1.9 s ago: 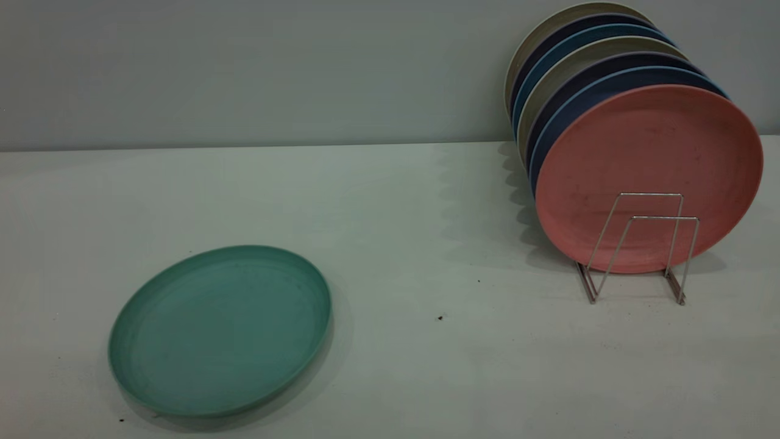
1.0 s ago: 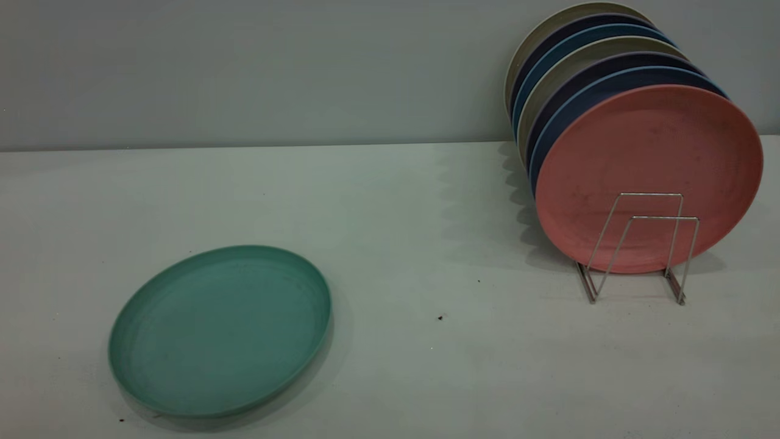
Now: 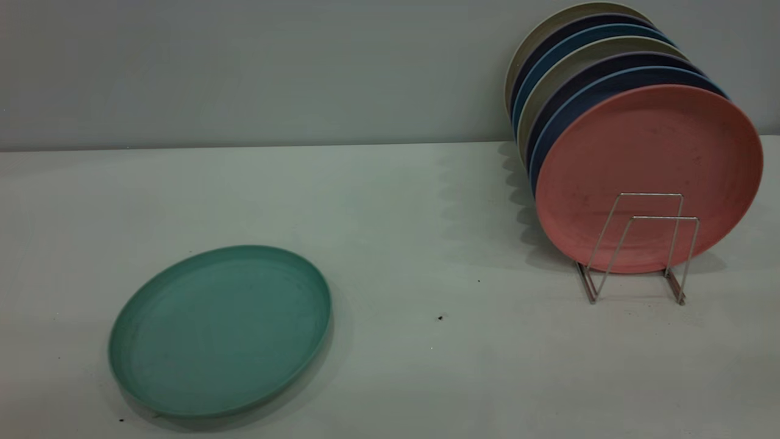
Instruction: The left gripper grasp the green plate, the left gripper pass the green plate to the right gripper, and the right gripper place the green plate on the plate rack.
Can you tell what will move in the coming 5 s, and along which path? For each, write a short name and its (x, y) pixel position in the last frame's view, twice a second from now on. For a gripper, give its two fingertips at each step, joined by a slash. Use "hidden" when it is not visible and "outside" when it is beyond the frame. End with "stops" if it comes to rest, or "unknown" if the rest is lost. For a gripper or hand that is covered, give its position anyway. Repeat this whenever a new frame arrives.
green plate: (221, 330) (221, 330) (221, 330) (221, 330) (221, 330) (224, 330) (250, 332) (319, 275) (374, 277) (375, 266) (405, 239)
robot's left gripper: outside outside outside (36, 273)/(93, 270) (97, 331)/(148, 322) (125, 353)/(150, 347) (155, 333)/(157, 332) (230, 268)/(231, 267) (285, 275)/(287, 275) (284, 276)/(300, 268) (278, 287)/(313, 263)
robot's right gripper: outside outside (610, 101)/(652, 104) (417, 206)/(460, 211) (414, 209)/(457, 214) (414, 209)/(457, 214) (432, 215)/(473, 230) (447, 221)/(479, 244) (448, 239)/(478, 260) (464, 247)/(470, 251) (474, 259)/(477, 261)

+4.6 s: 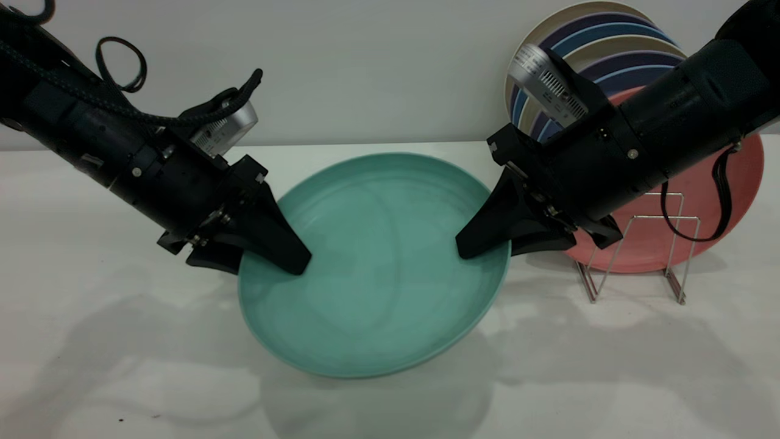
green plate: (374, 265) (410, 235) (445, 206) (553, 114) (648, 77) (668, 116) (666, 153) (663, 187) (662, 201) stops
robot's left gripper: (283, 278)/(304, 267) (278, 279)/(311, 256) (220, 237)/(248, 228) (178, 204)/(206, 192) (182, 200)/(211, 186) (182, 200)/(211, 186) (182, 199)/(211, 185) (182, 199)/(211, 185) (93, 19)/outside outside outside
robot's right gripper: (464, 248)/(469, 251) (477, 262)/(480, 264) (513, 246)/(517, 247) (611, 34)/(613, 29) outside (726, 50)/(727, 45) (718, 56)/(722, 46) (697, 68)/(709, 35) outside outside outside

